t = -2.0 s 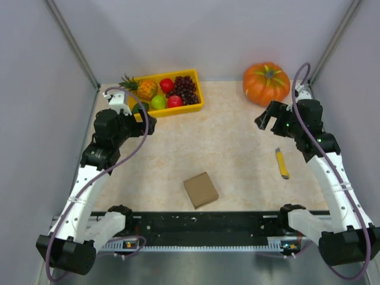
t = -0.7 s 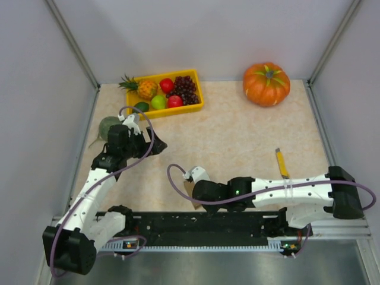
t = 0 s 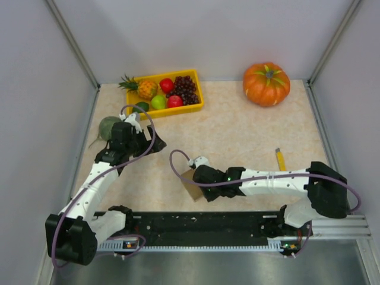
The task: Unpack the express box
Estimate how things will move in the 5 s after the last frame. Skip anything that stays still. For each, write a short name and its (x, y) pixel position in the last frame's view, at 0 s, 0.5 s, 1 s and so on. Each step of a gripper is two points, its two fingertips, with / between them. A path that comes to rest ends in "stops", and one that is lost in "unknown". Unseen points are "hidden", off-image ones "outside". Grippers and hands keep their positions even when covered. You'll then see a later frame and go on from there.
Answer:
brown cardboard box: (197, 183) (189, 168) (189, 168) (189, 168) (189, 168) (189, 168) (189, 168) (190, 166) (190, 166) (189, 163) (186, 165)
robot's left gripper: (149, 148)/(165, 144) (144, 147)/(161, 141) (138, 152)/(156, 146) (134, 159)/(151, 151) (137, 160)/(154, 152) (149, 159)/(164, 151) (163, 166)/(174, 158) (174, 170)/(180, 166) (178, 166)/(179, 166) (177, 167)/(178, 166) (174, 167)/(175, 167)
robot's right gripper: (205, 195)/(207, 193) (193, 180)/(203, 173) (185, 171)/(201, 157) (181, 176)/(194, 161) (182, 173)/(195, 160) (183, 169)/(195, 160) (187, 157)/(200, 151) (192, 160)/(200, 157) (193, 160)/(198, 159) (190, 157)/(194, 156) (177, 163)/(182, 162)

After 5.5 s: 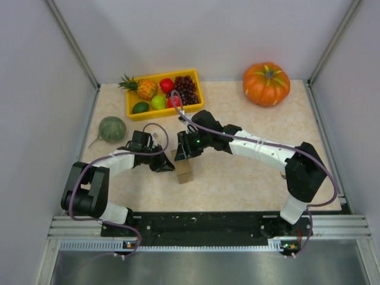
brown cardboard box: (182, 166) (182, 166) (182, 166) (180, 166) (173, 167) (169, 170) (170, 170) (174, 168) (177, 165) stops
yellow utility knife: (282, 163) (282, 163) (282, 163) (282, 163) hidden hidden (282, 163) (282, 163) (282, 163) (275, 162) (265, 160)
robot's left gripper: (173, 169)/(175, 168) (166, 166)/(170, 164) (168, 158)/(175, 154) (169, 160)/(171, 159) (153, 168)/(156, 166) (143, 172)/(151, 166) (155, 171)/(167, 163) (165, 169)/(173, 164) (165, 158)/(175, 152) (161, 150)/(173, 145) (163, 148)/(175, 143)
robot's right gripper: (175, 160)/(180, 158) (185, 151)/(193, 149) (185, 163)/(192, 162) (181, 163)/(186, 162) (169, 164)/(175, 162) (178, 159)/(185, 157) (222, 149)/(232, 150) (265, 150)/(277, 154) (277, 159)/(289, 164) (275, 162)/(284, 166) (268, 160)/(271, 161)

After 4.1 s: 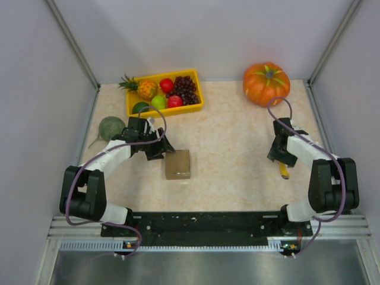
yellow utility knife: (282, 163) (272, 161) (263, 159) (242, 152) (219, 139) (196, 127) (190, 128) (188, 128) (188, 127) (184, 118) (181, 111)
robot's left gripper: (164, 156)/(175, 151) (161, 148)/(173, 143) (163, 148)/(175, 143) (168, 143)/(179, 139) (182, 118)/(186, 118) (186, 110)/(184, 118) (191, 110)/(185, 122) (188, 114)/(182, 122) (185, 119)/(185, 119) (184, 103)/(184, 103) (177, 92)/(177, 92)
robot's right gripper: (275, 161)/(288, 166) (274, 162)/(282, 165) (264, 159)/(266, 160) (236, 152)/(237, 152) (203, 134)/(203, 134) (193, 127)/(192, 127) (191, 130)/(190, 130) (183, 132)/(181, 132) (186, 132)/(179, 131) (192, 127)/(189, 118) (173, 131)/(176, 123)

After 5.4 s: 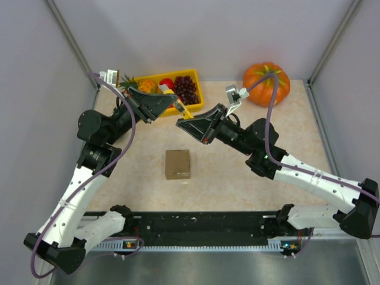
yellow utility knife: (178, 105) (182, 108) (185, 116) (184, 118) (182, 109) (179, 101) (183, 100) (189, 100) (207, 113) (215, 136) (211, 144)
robot's left gripper: (176, 94)/(176, 94) (176, 94)/(178, 99) (179, 106)/(178, 111) (175, 111)/(174, 112) (173, 104)/(173, 104) (167, 100)/(167, 100) (168, 100)/(168, 100) (168, 100)/(168, 103) (157, 119)/(170, 118) (159, 163)/(176, 156) (169, 170)/(183, 163)
robot's right gripper: (177, 121)/(178, 121) (189, 117)/(189, 117) (188, 131)/(189, 131) (187, 134)/(189, 125) (186, 111)/(187, 103) (179, 106)/(179, 102) (177, 104)/(177, 102) (176, 103)/(176, 103) (207, 110)/(208, 110) (210, 134)/(212, 134) (206, 142)/(208, 142)

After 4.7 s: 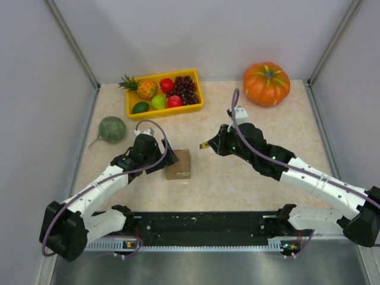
brown cardboard box: (178, 164) (183, 164) (184, 163) (184, 163) stops
yellow utility knife: (214, 142) (209, 145) (206, 146) (205, 148) (205, 147) (204, 147) (203, 147) (202, 146) hidden hidden hidden
robot's left gripper: (161, 167)/(178, 160) (172, 169)/(185, 162) (171, 162)/(186, 154) (171, 165)/(183, 159) (172, 165)/(181, 160) (173, 165)/(181, 160) (173, 165)/(180, 160) (173, 165)/(180, 160) (175, 166)/(182, 161) stops
robot's right gripper: (210, 141)/(211, 141) (204, 144)/(206, 144) (199, 147)/(201, 146) (200, 147)/(201, 147) (200, 148)/(201, 148) (197, 147)/(199, 146) (197, 147)/(199, 146) (197, 147)/(198, 146) (196, 148)/(197, 147) (197, 152)/(199, 151) (201, 158)/(203, 157)

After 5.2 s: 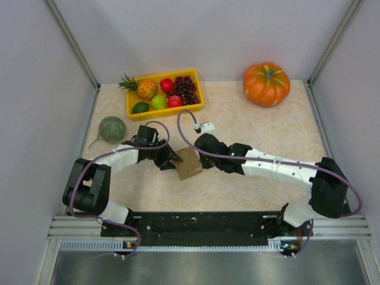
brown cardboard box: (187, 164) (187, 164) (187, 163) (186, 163) (185, 163) (185, 163) (186, 163) (192, 164) (196, 165) stops
yellow utility knife: hidden hidden (209, 159) (209, 158) (207, 138) (195, 132) (196, 138) (208, 144) (217, 156) (219, 164) (223, 164)
robot's left gripper: (176, 166)/(181, 161) (176, 166)/(181, 161) (176, 166)/(181, 161) (175, 166)/(181, 161) (171, 156)/(179, 150) (180, 178)/(184, 178) (179, 183)/(183, 183) (177, 174)/(181, 173) (180, 162)/(183, 161) (185, 150)/(188, 149) (170, 150)/(181, 147)
robot's right gripper: (202, 160)/(203, 159) (202, 162)/(204, 161) (204, 164)/(205, 164) (203, 164)/(205, 164) (202, 138)/(204, 138) (189, 135)/(190, 135) (190, 142)/(191, 141) (202, 146)/(204, 145) (213, 159)/(215, 159) (211, 170)/(212, 170) (215, 165)/(217, 164)

